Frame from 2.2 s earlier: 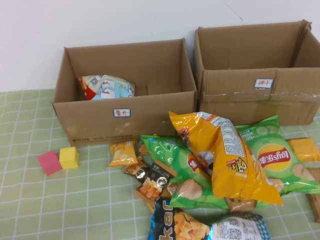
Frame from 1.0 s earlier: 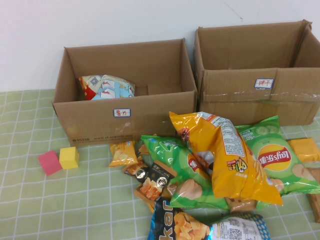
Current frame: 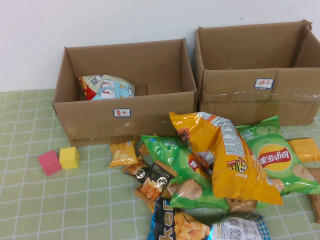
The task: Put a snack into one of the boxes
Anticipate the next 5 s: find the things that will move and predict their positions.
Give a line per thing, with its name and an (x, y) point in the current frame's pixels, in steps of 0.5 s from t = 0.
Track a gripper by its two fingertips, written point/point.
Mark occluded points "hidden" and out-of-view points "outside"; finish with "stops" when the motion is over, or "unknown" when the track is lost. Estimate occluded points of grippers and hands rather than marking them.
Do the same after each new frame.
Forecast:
blue shrimp chip bag: (208, 237) (208, 237) (208, 237) (208, 237) (202, 238) (196, 238) (186, 220) (174, 179) (159, 104) (142, 9) (120, 40)
small black and orange snack packet: (155, 183) (155, 183) (155, 183) (155, 183) (154, 184) (153, 186) (148, 183) (130, 186) (120, 189) stops
large orange chip bag: (225, 157) (225, 157) (225, 157) (225, 157) (221, 154) (217, 151) (213, 138) (216, 127) (220, 135) (221, 155) (221, 155)
green Lay's chip bag: (183, 173) (183, 173) (183, 173) (183, 173) (182, 172) (181, 170) (176, 165) (176, 166) (178, 170) stops
robot's right gripper: outside outside outside (262, 196)/(281, 198) (227, 207)/(246, 214) (214, 203)/(223, 208) (198, 171)/(198, 172) (188, 125)/(188, 126) (184, 73)/(184, 74) outside (142, 16)/(149, 20)

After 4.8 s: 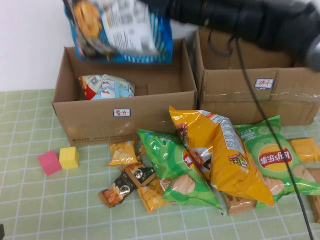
blue shrimp chip bag: (120, 26) (119, 56) (119, 70) stops
green Lay's chip bag: (273, 161) (273, 161) (273, 161) (273, 161) (273, 161) (273, 161) (272, 161) (272, 161) (272, 160) (281, 165) (281, 166)
robot's right gripper: outside (146, 12)/(163, 16) (253, 16)/(254, 15) outside outside outside (301, 186)/(311, 185) (296, 175)/outside (291, 185)/(319, 188) (304, 186)/outside (311, 188)/outside

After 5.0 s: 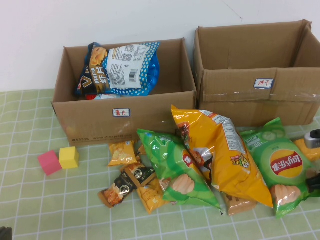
robot's right gripper: (311, 189)/outside (316, 195)/outside outside (319, 186)/outside outside outside outside outside outside outside outside

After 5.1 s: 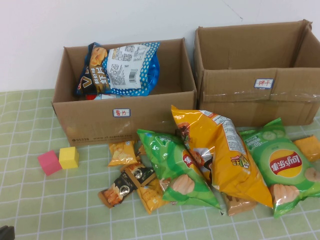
robot's left gripper: outside outside outside outside outside outside outside outside (34, 167)/(34, 167) (101, 173)/(105, 176) (110, 161)/(130, 178)
robot's right gripper: outside (316, 160)/outside (316, 167)/outside outside (307, 8)/outside outside outside (287, 15)/(288, 15) (280, 125)/(280, 125) (292, 158)/(293, 158) (299, 157)/(299, 157)

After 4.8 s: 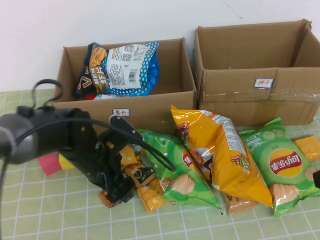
small black and orange snack packet: (120, 189) (118, 189) (136, 142) (187, 15) hidden hidden hidden hidden hidden hidden hidden
robot's left gripper: (110, 158)/(130, 175) (115, 167)/(128, 177) (125, 132)/(137, 141) outside (201, 2)/(229, 16) (111, 12)/(112, 13) (19, 27)/(19, 27) outside outside outside outside
robot's right gripper: (299, 156)/(299, 156) (299, 155)/(300, 155) (300, 152)/(300, 152) (300, 151)/(301, 151) (300, 153)/(301, 153) outside outside outside stops

